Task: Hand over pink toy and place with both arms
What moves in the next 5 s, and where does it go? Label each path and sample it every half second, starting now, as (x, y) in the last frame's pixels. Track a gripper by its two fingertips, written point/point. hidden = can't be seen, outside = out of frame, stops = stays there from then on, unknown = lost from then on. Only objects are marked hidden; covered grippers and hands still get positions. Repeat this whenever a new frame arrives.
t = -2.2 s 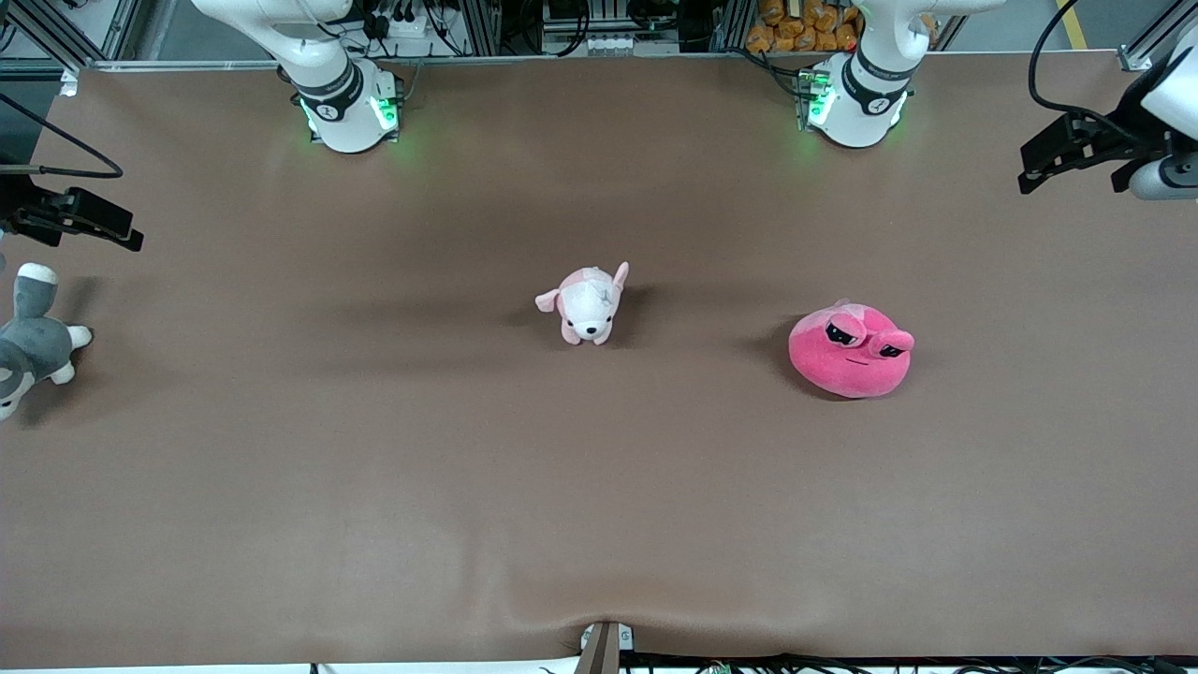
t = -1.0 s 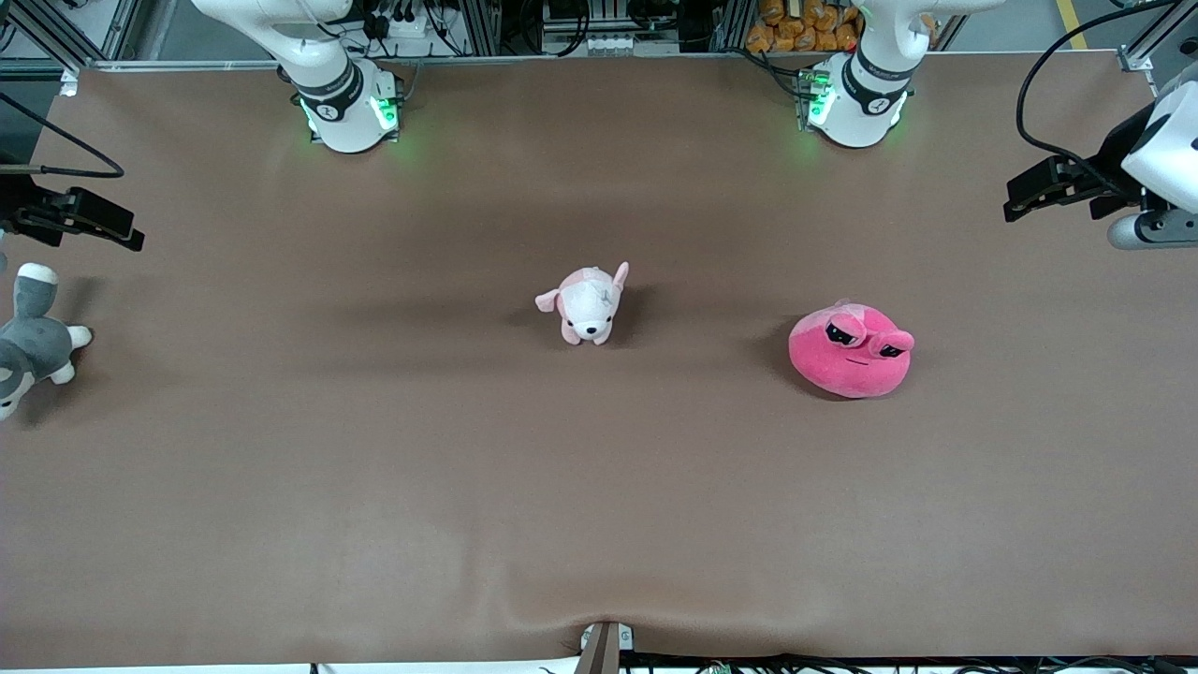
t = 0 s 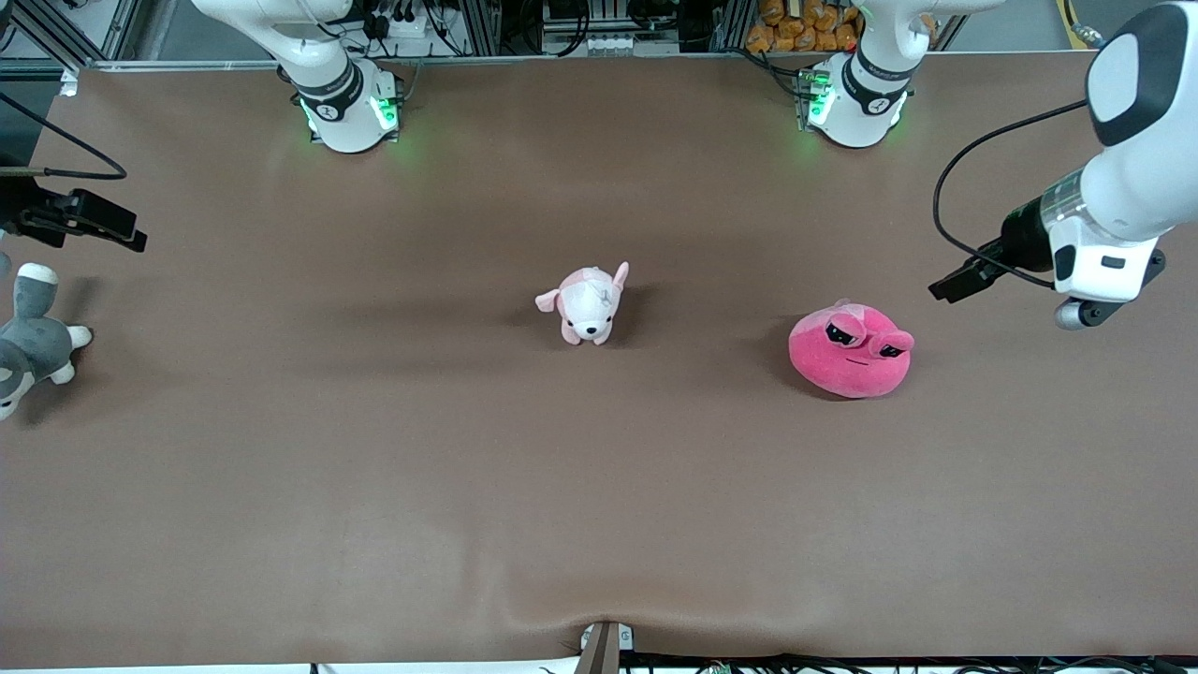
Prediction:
robot's left gripper: (939, 294)/(984, 256) (925, 306)/(961, 260) (937, 322)/(972, 273) (929, 333)/(948, 274) (929, 345)/(938, 284) (922, 351)/(924, 290) (907, 359)/(906, 299) (913, 364)/(909, 306) (897, 363)/(895, 310) (880, 346)/(880, 332) (873, 341)/(873, 335)
robot's right gripper: (67, 240)/(142, 244) (81, 251)/(155, 255) (83, 254)/(156, 258) (101, 267)/(172, 269) (126, 274)/(195, 279) (180, 291)/(246, 303) (191, 294)/(254, 313) (195, 293)/(256, 317) (197, 296)/(254, 322) (213, 314)/(268, 338) (260, 355)/(314, 376)

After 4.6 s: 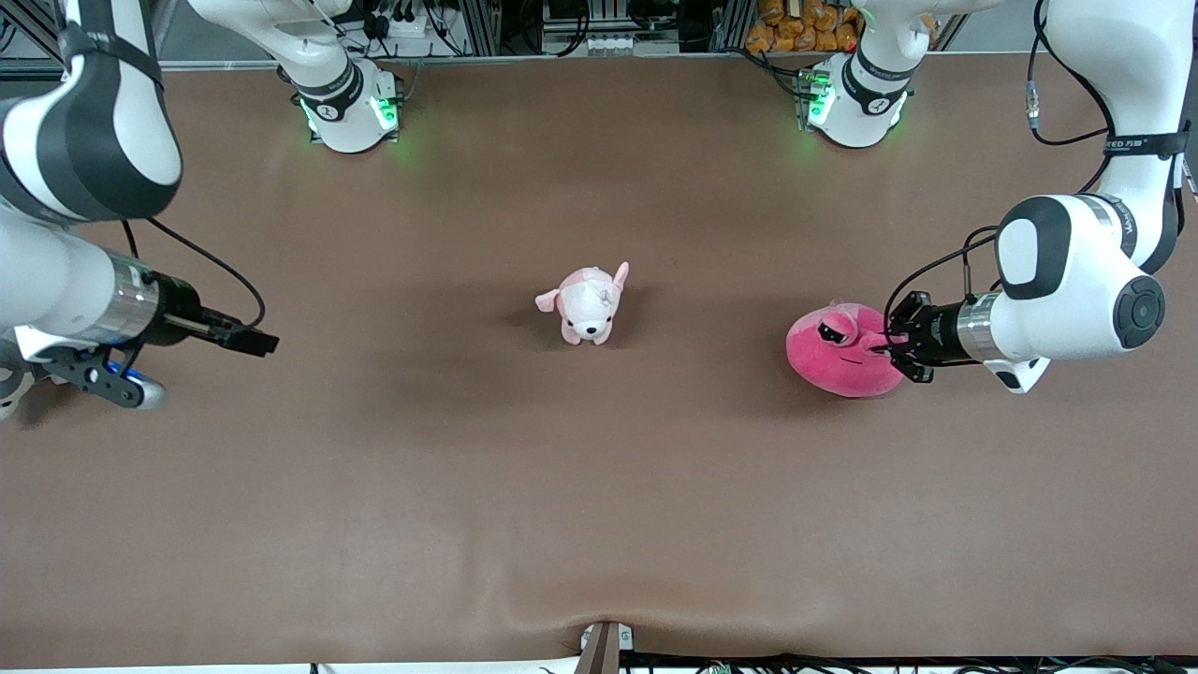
bright pink round plush toy: (846, 350) (840, 352) (835, 353) (827, 340) (762, 316) (691, 309) (625, 314) (585, 321) (573, 320) stops
robot's left gripper: (878, 345)/(878, 335) (869, 340)/(869, 333) (866, 338)/(866, 331) (866, 324)/(866, 316) (794, 292)/(794, 283) (722, 277)/(721, 268) (642, 287)/(640, 278) (600, 299)/(598, 291) (584, 292)/(581, 284) stops
robot's right gripper: (216, 318)/(271, 342) (264, 356)/(318, 377) (292, 349)/(338, 379) (343, 333)/(374, 378) (391, 314)/(409, 372) (434, 286)/(449, 351) (493, 254)/(514, 318) (501, 257)/(521, 321) (518, 267)/(536, 330) (516, 269)/(536, 328) (530, 273)/(545, 316)

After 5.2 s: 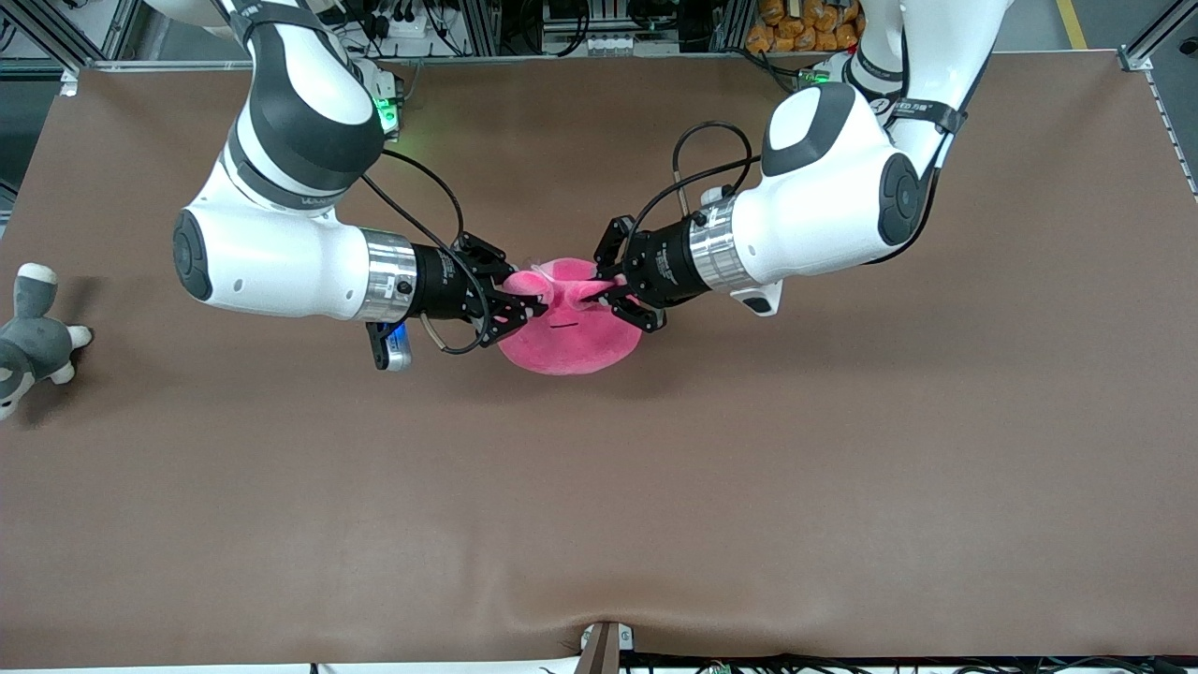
bright pink round plush toy: (569, 318) (558, 324) (513, 351) (424, 378) (347, 373) (303, 356) (291, 349) (296, 365) stops
robot's left gripper: (583, 292)/(580, 284) (598, 311)/(588, 283) (704, 344)/(680, 272) (797, 368)/(792, 297) (861, 348)/(889, 292) (965, 312)/(1028, 289) (1000, 247)/(1081, 233) (1007, 213)/(1090, 203) (1022, 206)/(1104, 194) (1022, 193)/(1106, 182) (1016, 190)/(1101, 180)
robot's right gripper: (535, 281)/(545, 308) (538, 291)/(541, 300) (503, 316)/(505, 324) (396, 347)/(398, 355) (312, 354)/(315, 361) (263, 336)/(266, 342) (251, 327)/(255, 333) (230, 323)/(256, 345) (192, 340)/(239, 355) (176, 337)/(238, 341) (152, 309)/(218, 307)

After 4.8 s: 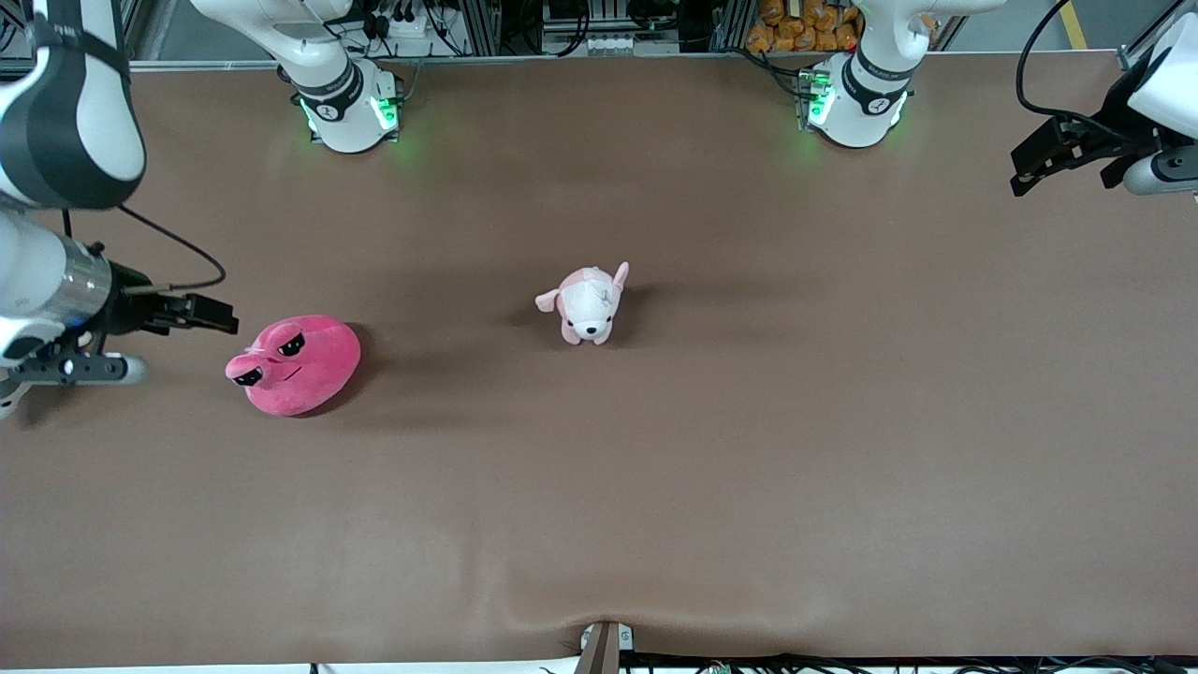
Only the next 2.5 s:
robot's left gripper: (1021, 193)/(1106, 183) (1001, 185)/(1085, 176) (989, 186)/(1070, 179) stops
robot's right gripper: (169, 328)/(232, 327) (123, 273)/(193, 271) (69, 240)/(141, 240) (42, 224)/(113, 233) (37, 223)/(112, 230) (46, 229)/(124, 233)

